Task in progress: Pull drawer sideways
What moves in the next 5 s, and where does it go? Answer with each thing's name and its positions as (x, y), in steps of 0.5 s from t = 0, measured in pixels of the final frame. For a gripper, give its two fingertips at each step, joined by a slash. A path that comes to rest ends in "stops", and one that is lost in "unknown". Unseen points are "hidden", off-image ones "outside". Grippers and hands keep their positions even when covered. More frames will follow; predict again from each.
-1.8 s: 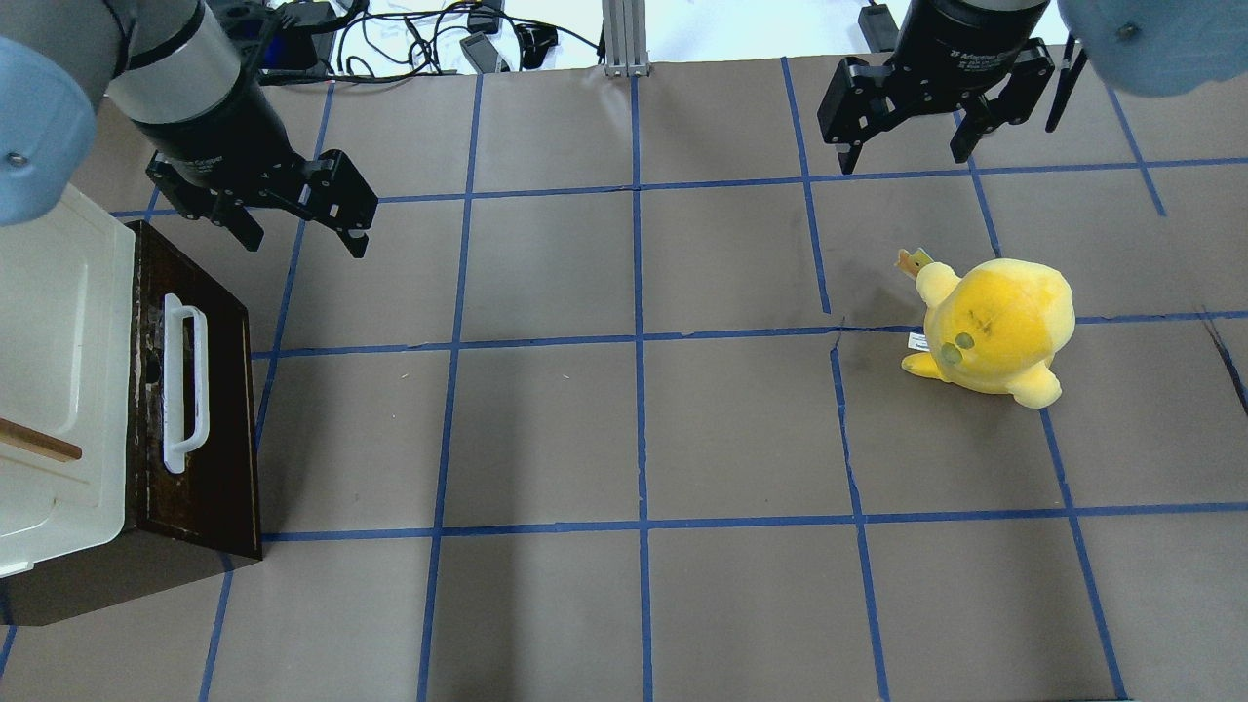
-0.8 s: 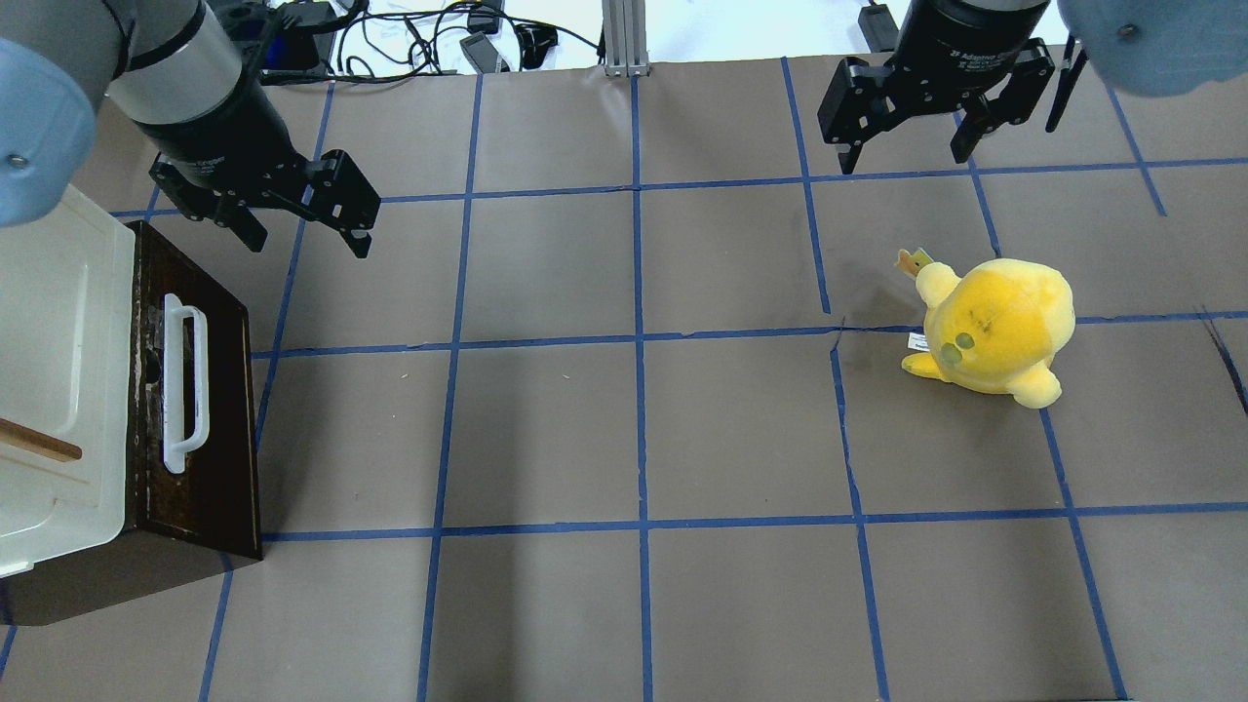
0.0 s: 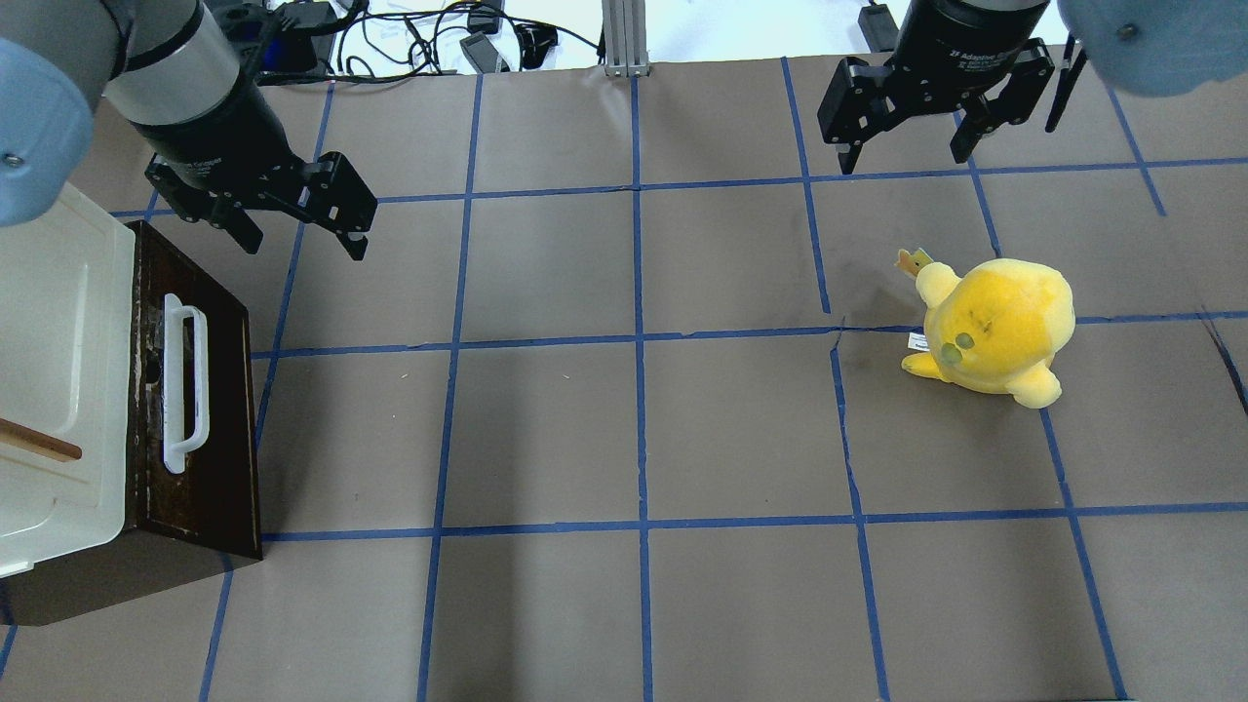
robot's left gripper: (264, 247)/(360, 252) (271, 252)/(365, 256) (273, 258)/(368, 259) (270, 264)/(368, 262) (270, 268)/(368, 271) (261, 301)/(356, 307) (241, 324)/(330, 333) (239, 337)/(322, 345) (227, 354)/(307, 358) (195, 371)/(268, 371) (182, 374)/(250, 377)

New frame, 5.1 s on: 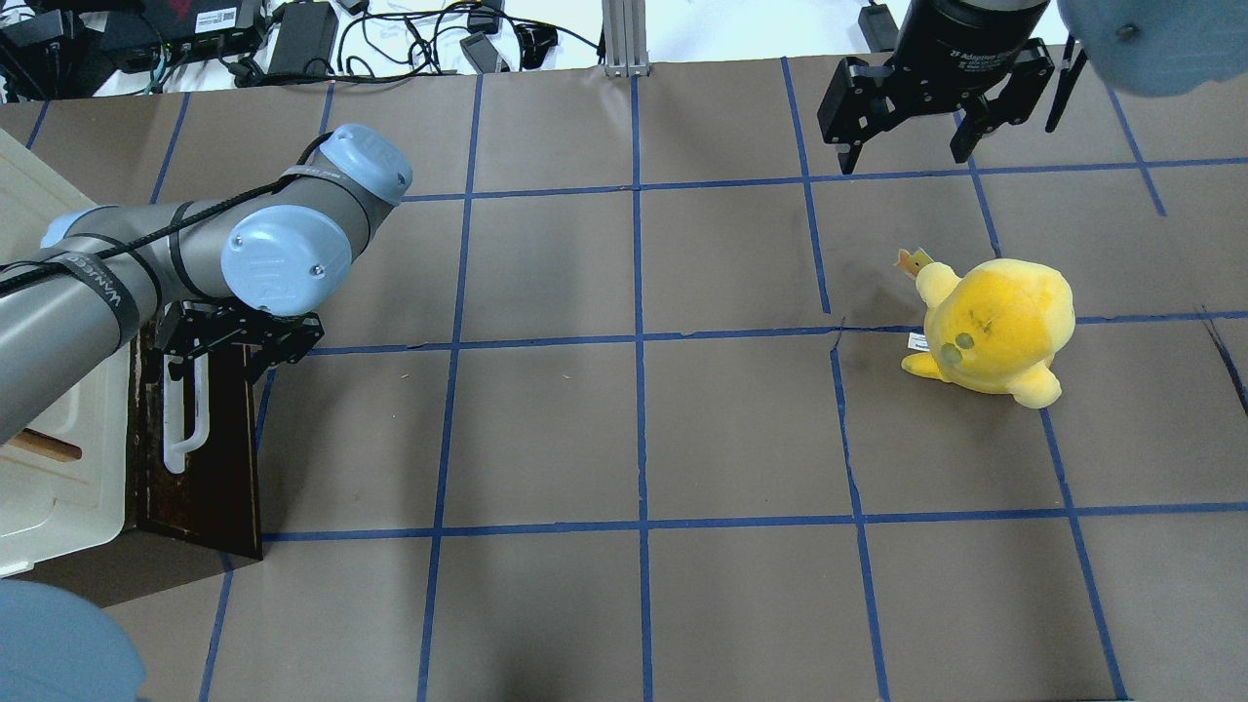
robot's left gripper: (178, 374)/(247, 377) (181, 377)/(242, 380) (186, 378)/(234, 381) (188, 381)/(236, 384) (188, 382)/(236, 387) (185, 383)/(233, 388) (185, 384)/(233, 389) (189, 386)/(228, 390) (183, 386)/(222, 390) (183, 387)/(212, 389) (195, 383)/(211, 384)

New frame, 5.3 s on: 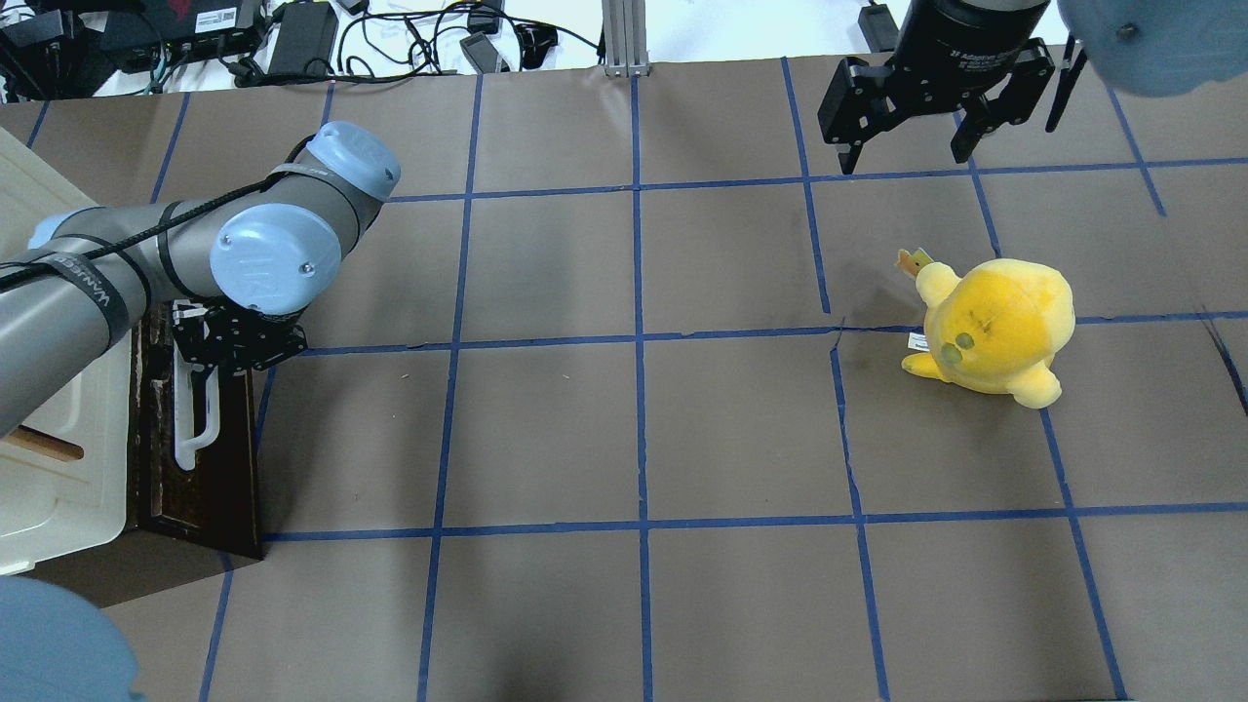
wooden drawer with white handle: (113, 398) (128, 395) (143, 392) (158, 389) (177, 385) (195, 382) (206, 380) (214, 378) (225, 377) stops
robot's left gripper: (203, 382)/(219, 384) (216, 379)/(232, 381) (231, 370)/(246, 372) (251, 363)/(266, 365) (268, 357)/(283, 359) (285, 354)/(300, 357) (297, 353)/(311, 355) (308, 349)/(323, 352) (321, 347)/(335, 350) (315, 338)/(353, 345) (339, 294)/(423, 296)

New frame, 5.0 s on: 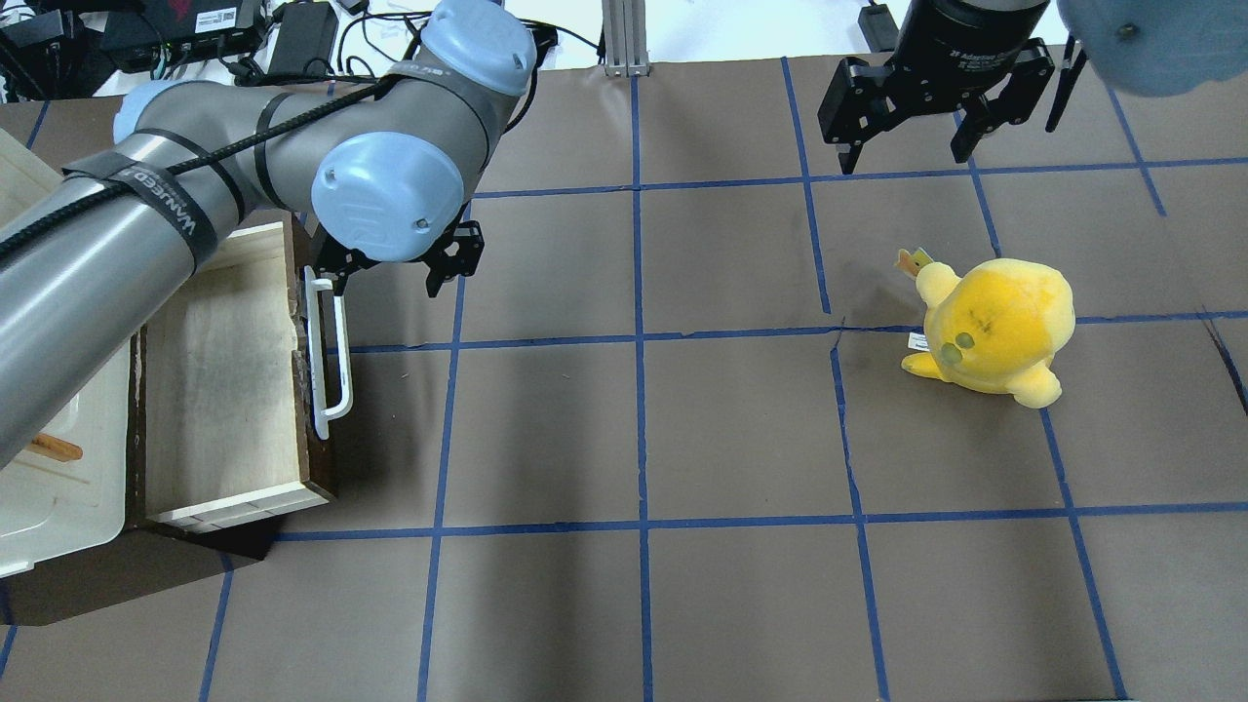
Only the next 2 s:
robot's left gripper: (338, 295)/(422, 297) (363, 247)/(454, 240) (339, 216)/(438, 212) (320, 202)/(421, 191) (276, 206)/(376, 204)

